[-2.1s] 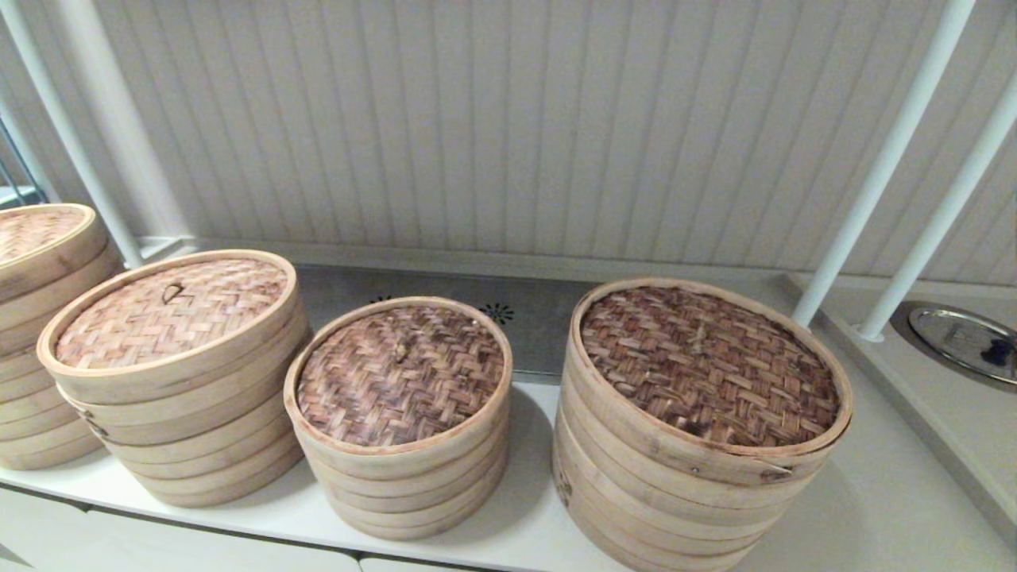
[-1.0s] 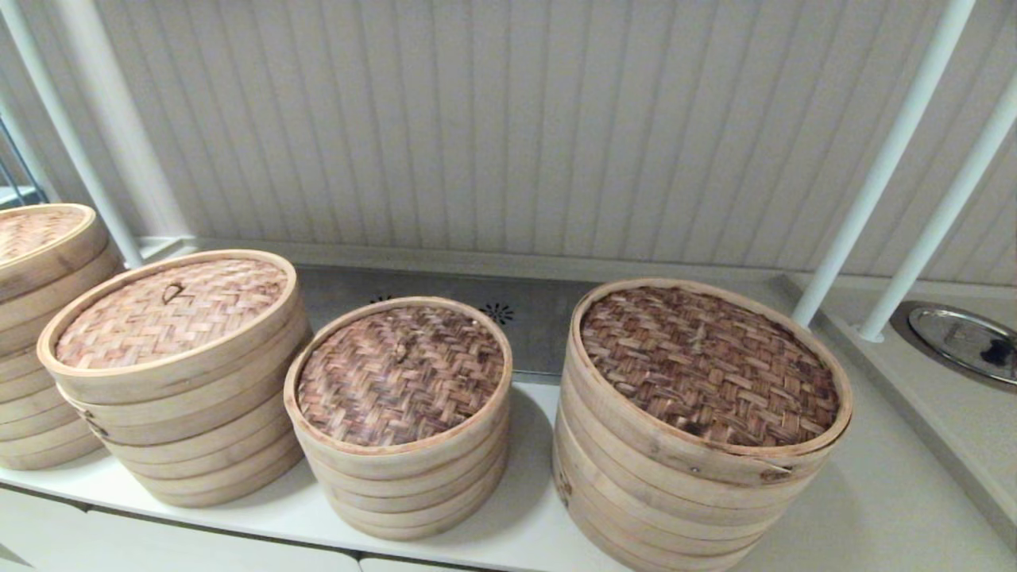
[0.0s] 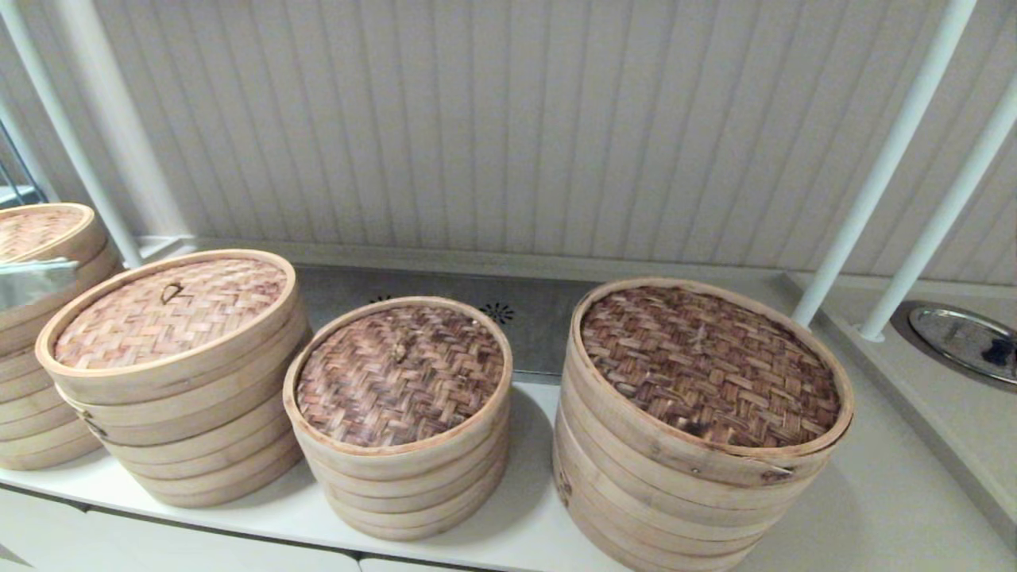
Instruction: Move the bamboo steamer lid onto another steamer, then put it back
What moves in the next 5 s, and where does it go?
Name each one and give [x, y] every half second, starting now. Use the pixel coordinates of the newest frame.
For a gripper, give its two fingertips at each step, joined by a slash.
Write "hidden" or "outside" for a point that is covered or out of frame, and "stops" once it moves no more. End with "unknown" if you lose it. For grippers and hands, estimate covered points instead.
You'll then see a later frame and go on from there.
woven bamboo steamer lid: [399, 383] [399, 383] [399, 383] [399, 383] [399, 383] [399, 383] [399, 383] [398, 382] [396, 377] [395, 364] [390, 348]
robot's left gripper: [72, 270]/[74, 270] [254, 306]/[288, 309] [324, 322]/[391, 328] [344, 329]/[419, 339] [359, 346]/[436, 358] [383, 350]/[424, 356] [398, 356]/[400, 356] [399, 345]/[401, 345] [397, 331]/[399, 331] [393, 318]/[394, 318] [396, 302]/[398, 302]

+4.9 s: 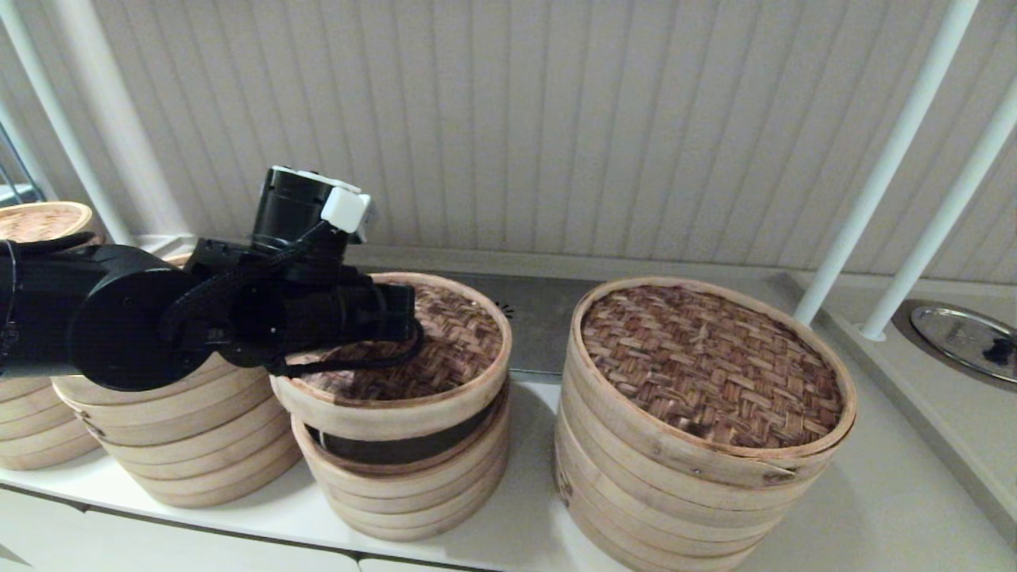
woven bamboo steamer lid: [392, 354] [382, 332] [355, 293] [319, 252] [298, 261] [274, 248] [205, 239] [145, 252] [123, 270] [122, 278] [124, 282]
robot's left gripper: [395, 303]/[397, 303] [383, 279]/[385, 279] [342, 239]/[344, 239] [287, 211]/[289, 211] [300, 194]/[302, 193] [294, 179]/[296, 179] [197, 171]/[199, 170] [138, 184]/[140, 184] [115, 203]/[117, 203] [113, 222]/[115, 221] [127, 229]/[129, 229]

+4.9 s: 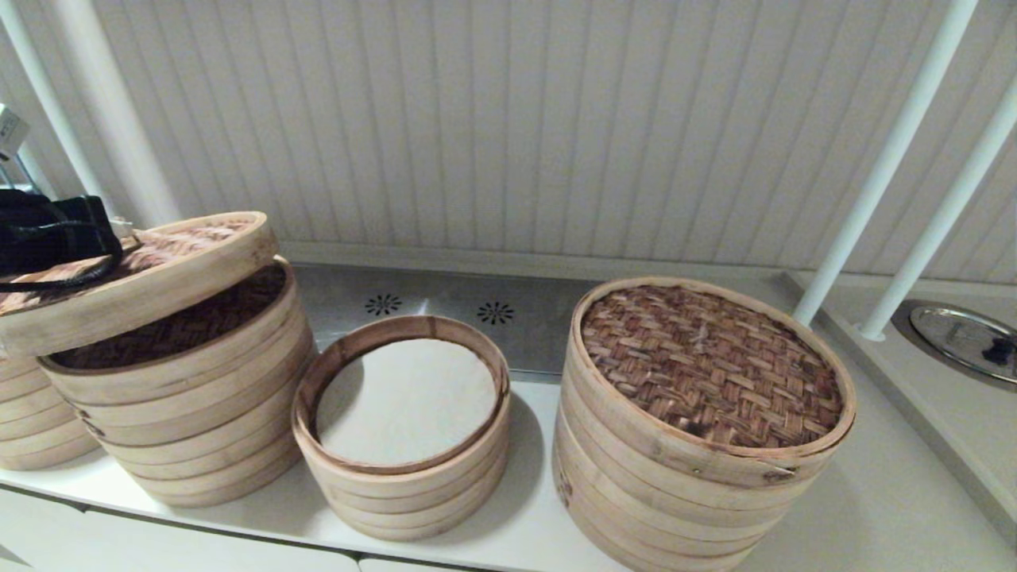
woven bamboo steamer lid: [124, 283] [129, 279] [148, 294] [150, 294] [154, 294] stops
robot's left gripper: [125, 229]/[127, 228] [138, 226]/[140, 226] [153, 247]/[155, 246] [164, 251]/[165, 251] [173, 251]/[174, 251] [173, 251]/[174, 250] [155, 246]/[188, 241] [122, 232]/[189, 222] [83, 208]/[105, 205] outside outside

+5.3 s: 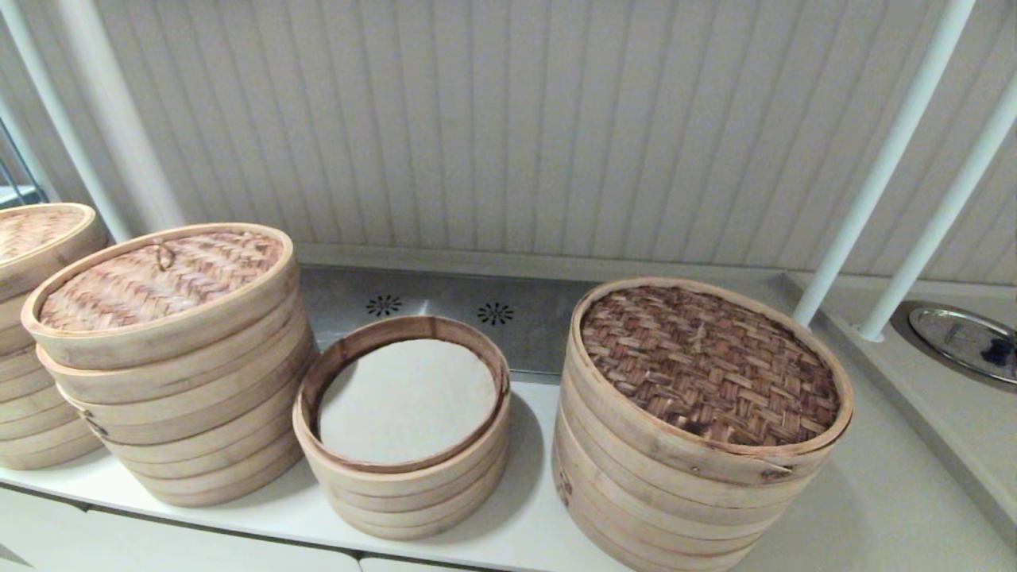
robot's left gripper: outside outside outside outside outside outside outside outside outside outside [25, 247]/[27, 247]

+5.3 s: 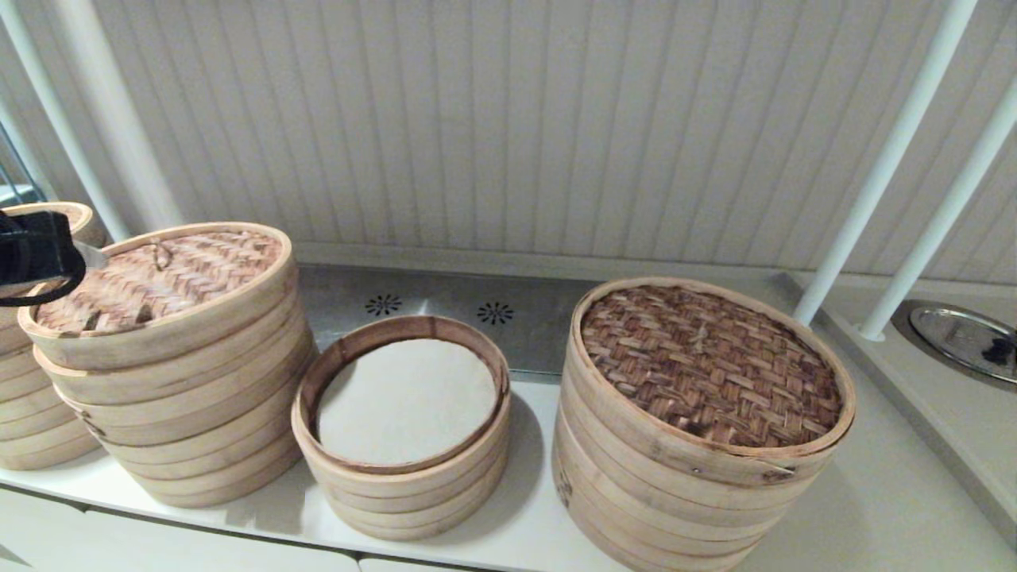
woven bamboo steamer lid: [159, 294] [159, 294] [159, 294] [159, 294] [159, 294] [155, 291] [148, 266] [168, 230] [215, 234] [295, 264] [359, 292]
robot's left gripper: [54, 266]/[102, 259] [66, 262]/[149, 251] [94, 256]/[184, 246] [113, 256]/[204, 247] [139, 258]/[185, 253] [160, 256]/[163, 255] [160, 221]/[163, 221] [180, 168]/[184, 168] [218, 154]/[221, 154] [308, 196]/[311, 196] [368, 233]/[371, 234]

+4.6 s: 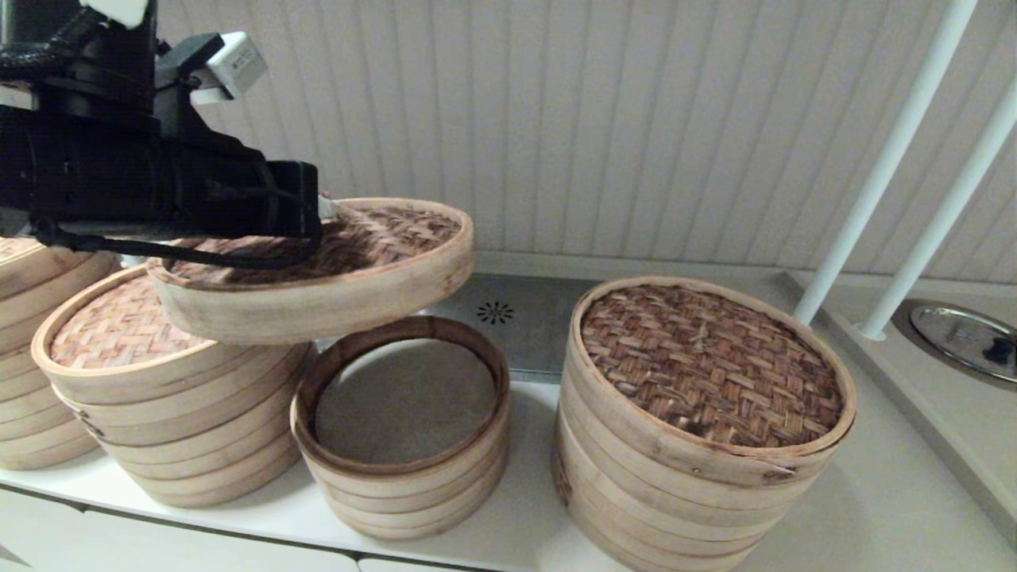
woven bamboo steamer lid: [312, 270] [369, 297] [396, 316] [406, 339] [410, 349] [408, 360] [407, 366] [405, 372] [404, 377] stops
robot's left gripper: [324, 204]/[327, 205] [378, 240]/[380, 241] [402, 264]/[404, 265] [411, 293]/[413, 293] [417, 305]/[420, 305] [415, 314]/[417, 314] [412, 327]/[414, 327] [407, 328]/[409, 328] [405, 335]/[407, 335] [403, 343]/[405, 343] [401, 349]/[403, 350]

